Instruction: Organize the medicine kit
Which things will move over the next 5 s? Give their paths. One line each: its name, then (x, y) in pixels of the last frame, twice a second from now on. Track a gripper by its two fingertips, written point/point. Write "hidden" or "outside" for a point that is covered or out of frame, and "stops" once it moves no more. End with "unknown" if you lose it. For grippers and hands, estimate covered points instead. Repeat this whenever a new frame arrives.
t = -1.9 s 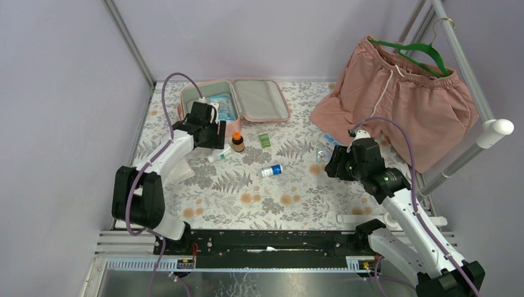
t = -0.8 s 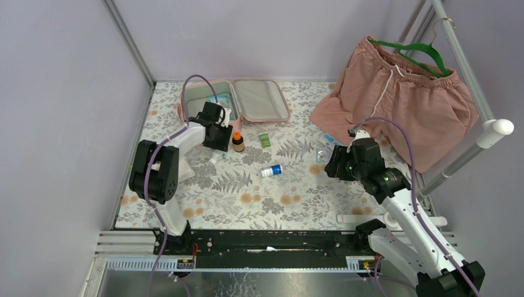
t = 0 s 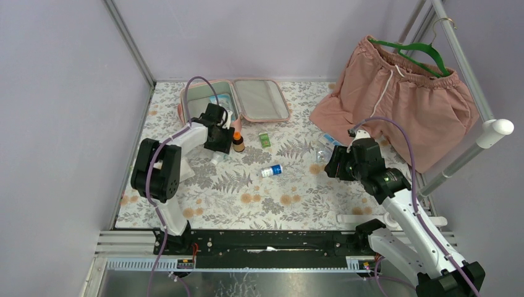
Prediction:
white bottle with teal label: (219, 155) (214, 138) (209, 120) (203, 112) (198, 114) (197, 115) hidden hidden (196, 112) stops
robot's left gripper: (216, 150)/(229, 153) (217, 152)/(227, 154) (206, 126)/(219, 126) (197, 104)/(208, 101) (189, 110)/(200, 107) (187, 113)/(199, 109) (185, 108)/(198, 104) (213, 109)/(232, 108) (224, 131)/(243, 133) (227, 138)/(245, 140) (232, 139)/(243, 140)

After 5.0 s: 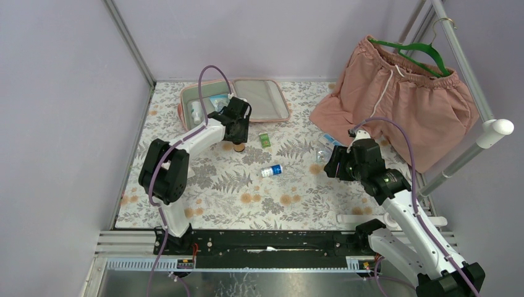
brown bottle with orange cap: (238, 143) (238, 141) (224, 130) (210, 118) (208, 119) (208, 120) (209, 119) (209, 116) stops
robot's left gripper: (232, 139)/(243, 140) (231, 136)/(242, 137) (208, 102)/(220, 100) (199, 113)/(210, 111) (197, 118)/(213, 116) (191, 115)/(207, 113) (198, 125)/(207, 124) (200, 117)/(207, 115) (200, 105)/(206, 103) (211, 107)/(223, 105) (258, 161)/(270, 167)

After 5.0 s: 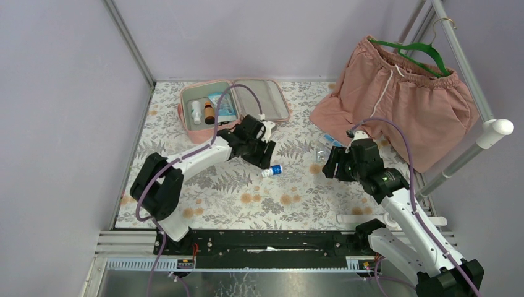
robot's left gripper: (258, 161)/(270, 167) (264, 163)/(276, 172) (265, 166)/(276, 177) (266, 165)/(273, 171) (257, 150)/(267, 153) (252, 152)/(266, 156) (255, 143)/(271, 144) (259, 137)/(276, 136) (254, 140)/(269, 138) (256, 140)/(267, 138) (255, 141)/(264, 140)

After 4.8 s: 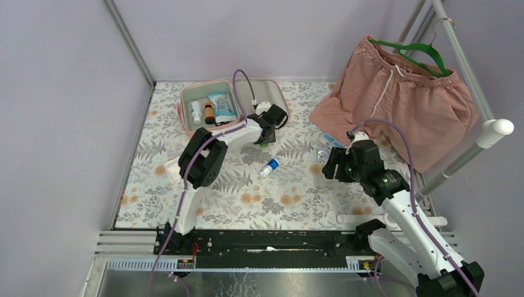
small green box: (264, 141) (261, 133) (277, 141) (277, 141) (277, 141) (277, 141) (277, 141) hidden hidden hidden (237, 126)
robot's left gripper: (257, 140)/(265, 139) (255, 132)/(264, 131) (214, 105)/(224, 102) (209, 113)/(223, 109) (262, 139)/(281, 139) (267, 138)/(286, 136) (266, 142)/(282, 140) (268, 145)/(279, 143) (269, 144)/(277, 143) (268, 137)/(277, 136) (232, 107)/(242, 104)

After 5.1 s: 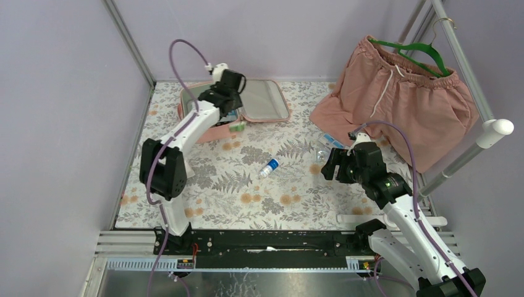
small green box: (237, 126) (235, 144) (235, 144) hidden hidden hidden hidden hidden (237, 139) hidden hidden
robot's left gripper: (225, 105)/(234, 102) (211, 120)/(221, 116) (222, 141)/(240, 139) (225, 144)/(243, 145) (228, 145)/(242, 146) (231, 145)/(240, 145) (237, 141)/(246, 141) (227, 101)/(237, 101) (217, 115)/(228, 113) (227, 139)/(241, 138) (230, 137)/(245, 139)

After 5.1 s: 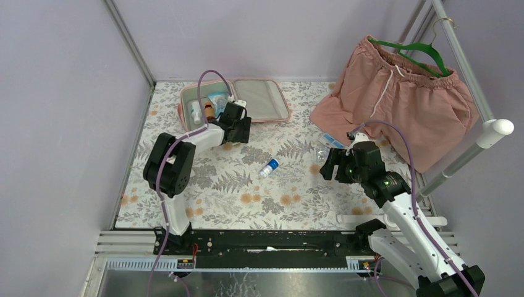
small green box: hidden hidden (240, 140) (241, 141) hidden hidden hidden hidden (219, 120) stops
robot's left gripper: (230, 136)/(245, 138) (236, 140)/(252, 142) (234, 132)/(250, 133) (233, 140)/(247, 140) (237, 141)/(245, 141) (237, 142)/(245, 142) (246, 126)/(255, 127) (210, 104)/(218, 102) (210, 116)/(221, 114) (208, 109)/(222, 106) (205, 142)/(219, 139)
robot's right gripper: (320, 170)/(339, 172) (320, 170)/(339, 172) (320, 170)/(339, 172) (320, 170)/(339, 172) (320, 170)/(339, 172) (320, 170)/(339, 172) (320, 170)/(339, 172) (320, 170)/(339, 172) (320, 170)/(339, 172) (323, 169)/(343, 171) (328, 164)/(350, 168)

